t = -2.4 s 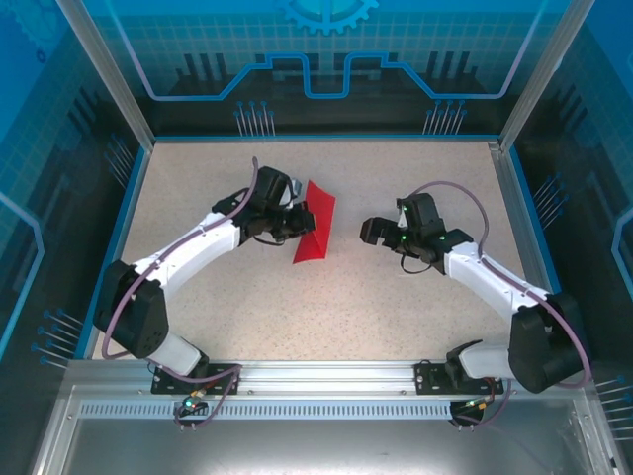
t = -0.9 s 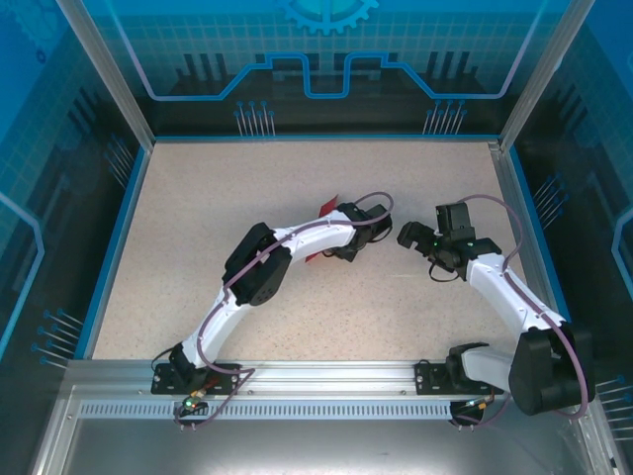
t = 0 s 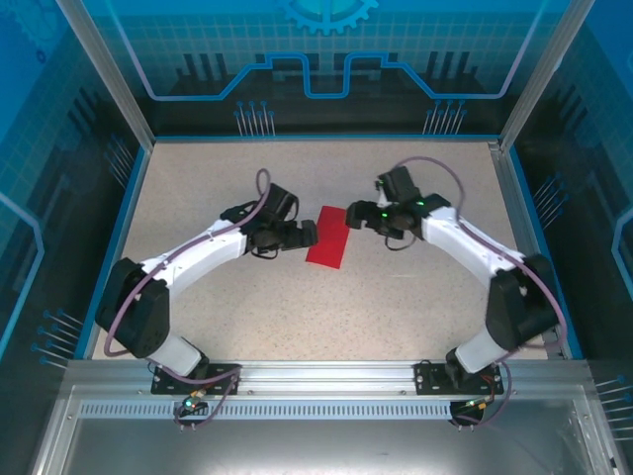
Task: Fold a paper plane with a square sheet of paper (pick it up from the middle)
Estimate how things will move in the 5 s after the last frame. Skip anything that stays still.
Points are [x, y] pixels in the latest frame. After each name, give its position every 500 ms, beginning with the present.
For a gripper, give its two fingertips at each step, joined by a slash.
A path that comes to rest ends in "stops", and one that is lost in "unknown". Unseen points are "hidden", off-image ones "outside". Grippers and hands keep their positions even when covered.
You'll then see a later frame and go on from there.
red paper sheet: [328, 237] [328, 237] [330, 246] [334, 262] stops
robot's left gripper: [278, 243]/[311, 238] [249, 248]/[278, 233] [251, 247]/[278, 230] [264, 242]/[287, 226] [318, 244]/[334, 235] [322, 245]/[338, 235] [323, 246]/[339, 236] [323, 246]/[339, 237] [323, 246]/[339, 237] [328, 246]/[341, 238] [326, 253]/[339, 245]
robot's right gripper: [351, 220]/[379, 227] [297, 222]/[322, 225] [291, 246]/[317, 244] [305, 252]/[331, 255] [337, 267]/[360, 274] [332, 278]/[351, 286] [341, 287]/[353, 293] [343, 283]/[356, 290] [337, 286]/[346, 290] [341, 288]/[346, 290] [341, 282]/[342, 283]

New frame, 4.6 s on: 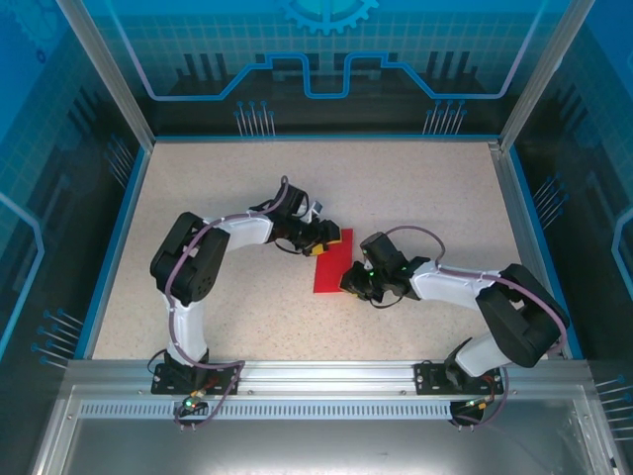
robot's left gripper: [328, 249]/[340, 241] [326, 254]/[339, 247] [324, 249]/[337, 242] [325, 235]/[338, 229] [322, 248]/[335, 243] [321, 252]/[335, 248] [321, 252]/[335, 248] [321, 252]/[335, 248] [321, 252]/[334, 248] [320, 253]/[333, 249] [317, 246]/[324, 243]
robot's right gripper: [342, 287]/[346, 289] [335, 276]/[337, 277] [328, 269]/[329, 270] [330, 272]/[332, 273] [333, 276]/[335, 277] [326, 270]/[328, 271] [325, 272]/[327, 273] [325, 274]/[327, 274] stops

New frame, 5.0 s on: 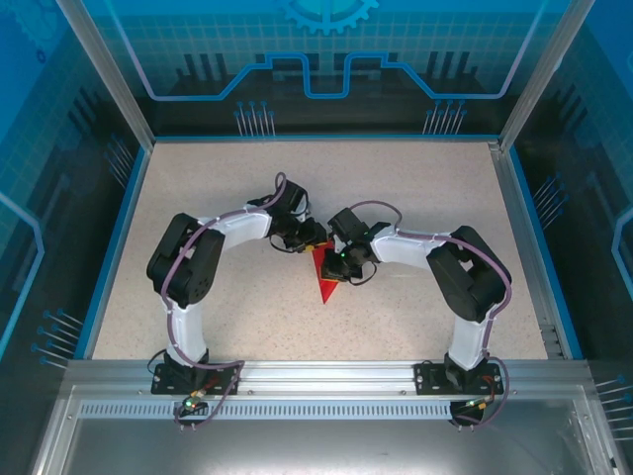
robot's left gripper: [317, 247]/[325, 243] [316, 251]/[319, 250] [317, 252]/[319, 251] [317, 252]/[319, 251] [317, 252]/[319, 251] [317, 252]/[319, 251] [318, 252]/[319, 252] [314, 244]/[316, 243] [304, 241]/[307, 240] [304, 245]/[306, 244] [306, 249]/[308, 248]

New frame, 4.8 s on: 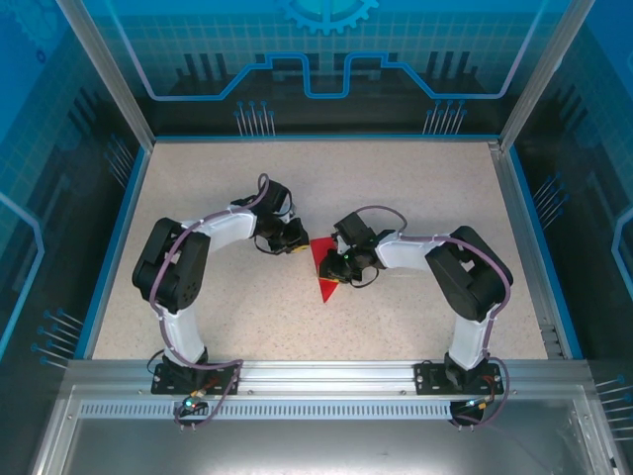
robot's left gripper: [305, 247]/[307, 246] [312, 258]/[314, 257] [319, 270]/[319, 270] [319, 274]/[319, 274] stops
robot's right gripper: [321, 277]/[326, 278] [325, 278]/[325, 278] [325, 278]/[325, 278] [325, 278]/[325, 278] [329, 279]/[329, 279] [332, 276]/[332, 276] [335, 279]/[336, 279] [341, 264]/[341, 264] [339, 268]/[339, 268] [351, 257]/[351, 257] [336, 272]/[336, 272]

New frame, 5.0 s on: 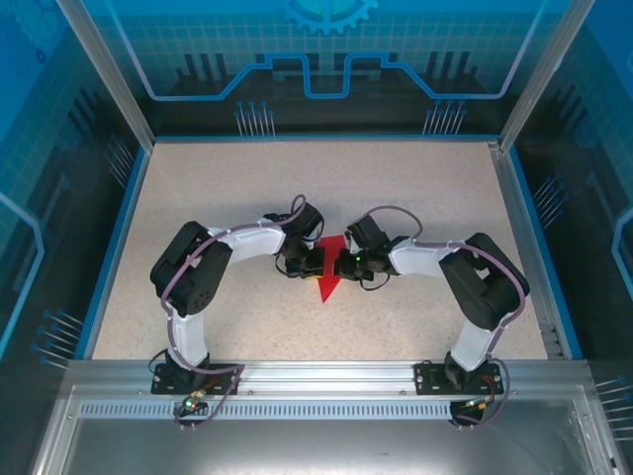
robot's left gripper: [317, 277]/[317, 277] [317, 277]/[318, 277] [317, 277]/[318, 277] [317, 277]/[318, 277] [317, 277]/[318, 277] [317, 277]/[318, 277] [317, 277]/[318, 277] [317, 277]/[318, 277] [317, 276]/[319, 275] [320, 290]/[321, 289] [328, 297]/[328, 297]
robot's right gripper: [336, 272]/[336, 272] [348, 270]/[348, 270] [330, 286]/[330, 286] [326, 293]/[326, 293] [324, 297]/[324, 297] [325, 299]/[325, 299] [331, 292]/[331, 292] [332, 274]/[332, 274] stops

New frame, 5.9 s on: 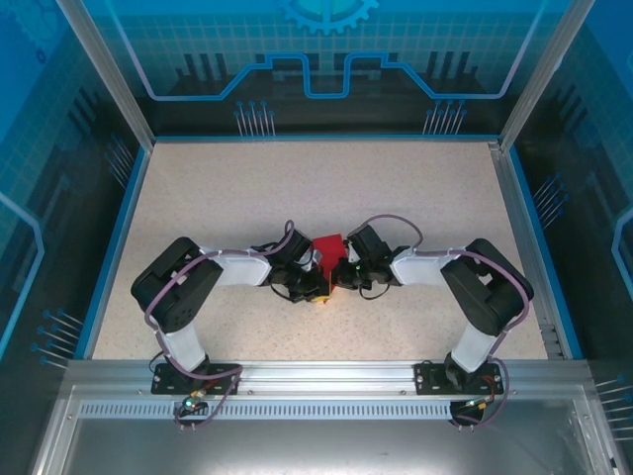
robot's left gripper: [328, 297]/[328, 297] [327, 297]/[327, 297] [327, 297]/[327, 297] [327, 297]/[327, 297] [326, 293]/[326, 293] [332, 286]/[333, 286] [327, 291]/[327, 290] [322, 296]/[322, 296] [315, 306]/[315, 306] [316, 270]/[325, 269] [319, 270]/[321, 270]
robot's right gripper: [333, 282]/[333, 282] [337, 276]/[337, 276] [358, 249]/[358, 249] [336, 267]/[336, 267] [337, 273]/[337, 273] [337, 273]/[337, 273] [335, 273]/[335, 273] [334, 273]/[334, 273] [334, 273]/[334, 273] [337, 258]/[348, 263] [344, 254]/[357, 259]

